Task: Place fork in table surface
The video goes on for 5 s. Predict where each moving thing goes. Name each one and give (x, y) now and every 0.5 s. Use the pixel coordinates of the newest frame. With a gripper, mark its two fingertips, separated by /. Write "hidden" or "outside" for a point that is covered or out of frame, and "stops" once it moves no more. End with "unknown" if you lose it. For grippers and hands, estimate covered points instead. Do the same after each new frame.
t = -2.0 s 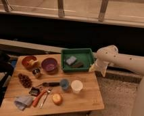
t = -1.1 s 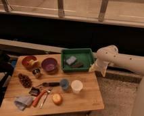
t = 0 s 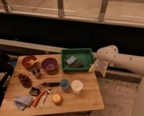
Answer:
robot's right gripper: (91, 71)/(105, 75) (86, 69)/(99, 72) (72, 66)/(86, 67) (60, 68)/(74, 65) (58, 70)/(72, 66) (48, 77)/(62, 72) (42, 84)/(55, 76) (42, 85)/(55, 77) (41, 91)/(54, 84) (42, 94)/(55, 88) (44, 95)/(56, 89)

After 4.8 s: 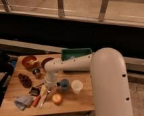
silver fork: (46, 98) (46, 98) (46, 98) (45, 98) (45, 98) (45, 98) (45, 98) (44, 100) (45, 101) (48, 94) (51, 87)
robot's right gripper: (43, 95)/(56, 89) (44, 93)/(56, 88) (41, 91)/(53, 85) (41, 90)/(53, 84) (46, 91)/(57, 84) (44, 91)/(56, 84) (44, 92)/(55, 85) (46, 91)/(52, 87) (49, 89)/(49, 88) (51, 83)/(52, 82) (54, 75)/(55, 75)

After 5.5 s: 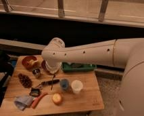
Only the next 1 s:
silver fork: (53, 81) (52, 84) (50, 91)
robot's right gripper: (55, 71)/(56, 71) (54, 76)/(54, 75) (52, 81)/(54, 80)

